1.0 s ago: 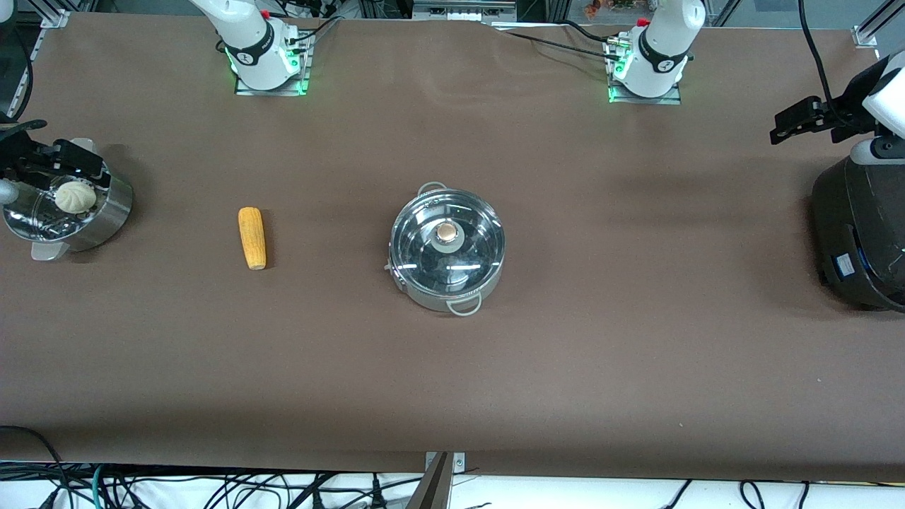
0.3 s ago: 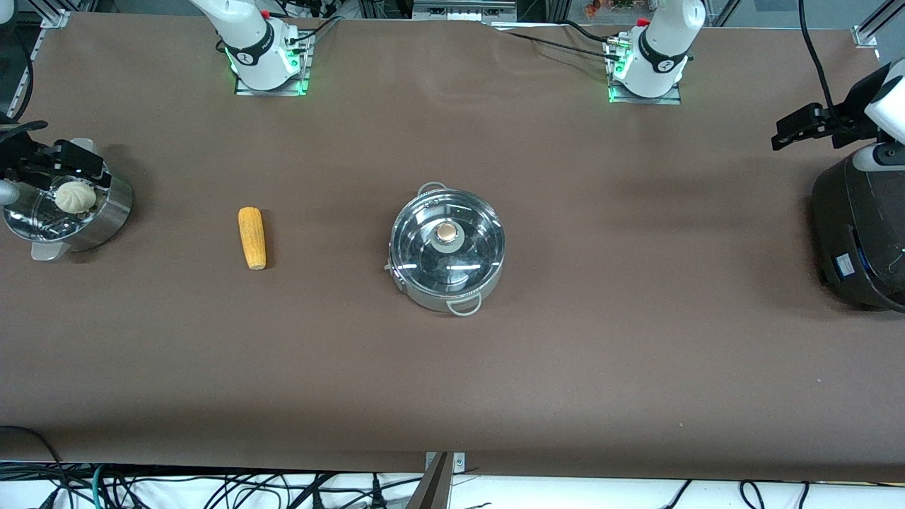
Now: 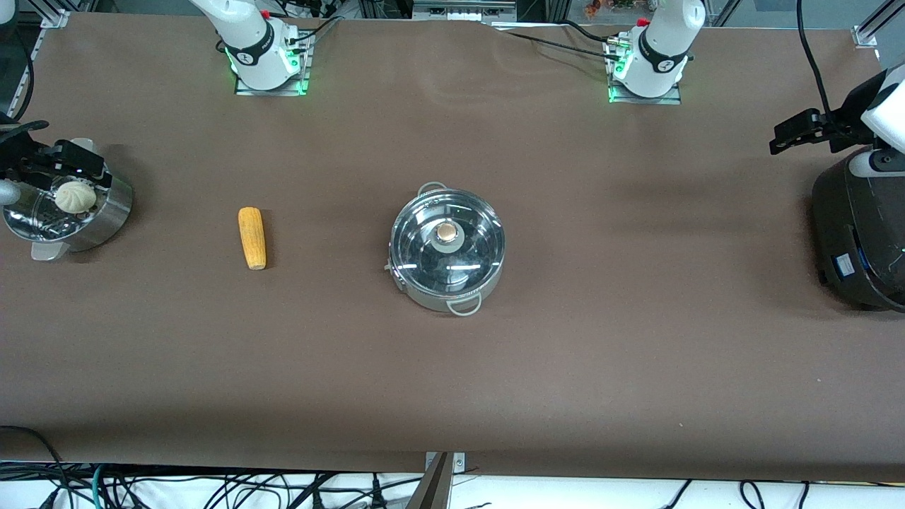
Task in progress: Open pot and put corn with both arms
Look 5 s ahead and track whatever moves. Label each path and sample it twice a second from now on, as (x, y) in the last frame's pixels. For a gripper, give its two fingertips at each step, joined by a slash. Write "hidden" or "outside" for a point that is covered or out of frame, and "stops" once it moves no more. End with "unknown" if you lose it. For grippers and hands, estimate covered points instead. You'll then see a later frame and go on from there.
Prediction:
yellow corn cob: (252, 238) (252, 238) (252, 238) (252, 238) (252, 238) (252, 238) (252, 238) (252, 238) (250, 239) (249, 241) (232, 238)
robot's left gripper: (773, 148)/(829, 146) (773, 148)/(829, 147) (773, 149)/(829, 147) (746, 156)/(800, 153) (693, 183)/(743, 178) (615, 207)/(662, 199) (518, 216)/(564, 207) (447, 226)/(489, 213) (427, 234)/(467, 220) (435, 236)/(458, 228) (435, 236)/(456, 229)
robot's right gripper: (53, 185)/(108, 183) (61, 186)/(115, 183) (60, 186)/(115, 183) (67, 187)/(122, 183) (81, 192)/(135, 187) (151, 232)/(198, 226) (199, 254)/(238, 248) (220, 236)/(256, 231) (235, 230)/(261, 227) (241, 232)/(253, 230) (224, 228)/(237, 226)

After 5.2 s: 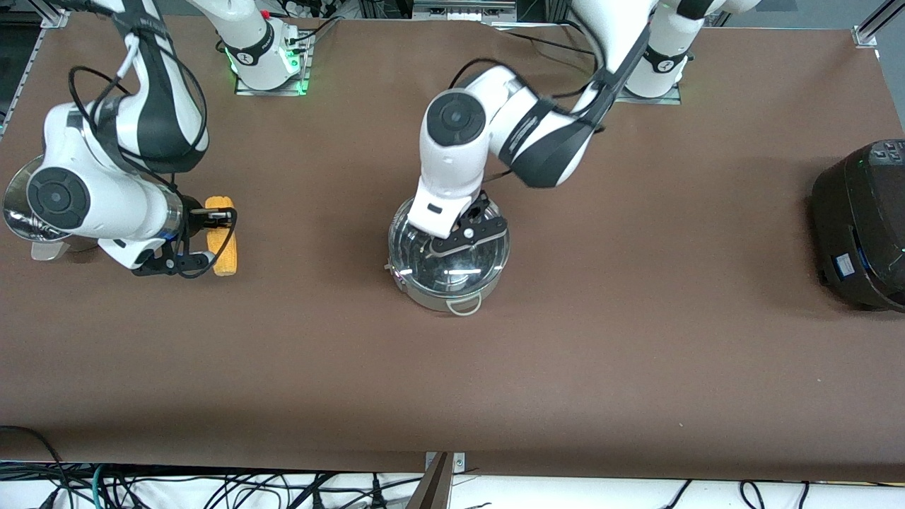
yellow corn cob: (222, 236) (293, 233) (372, 242) (446, 250) (452, 252) stops
glass pot lid with knob: (450, 240) (568, 218) (614, 223) (649, 228) (643, 230) stops
robot's left gripper: (436, 232)/(458, 225) (550, 205)/(576, 200) (668, 205)/(693, 205) (646, 220)/(666, 221) (638, 221)/(659, 223) (654, 212)/(695, 214) (717, 166)/(772, 168) (739, 159)/(796, 160) (754, 148)/(812, 147) stops
robot's right gripper: (214, 224)/(228, 223) (282, 219)/(296, 219) (397, 227)/(410, 229) (442, 238)/(454, 240) (434, 240)/(463, 245) (374, 241)/(417, 251) (216, 242)/(267, 253) (101, 212)/(155, 223) (96, 210)/(151, 217) stops

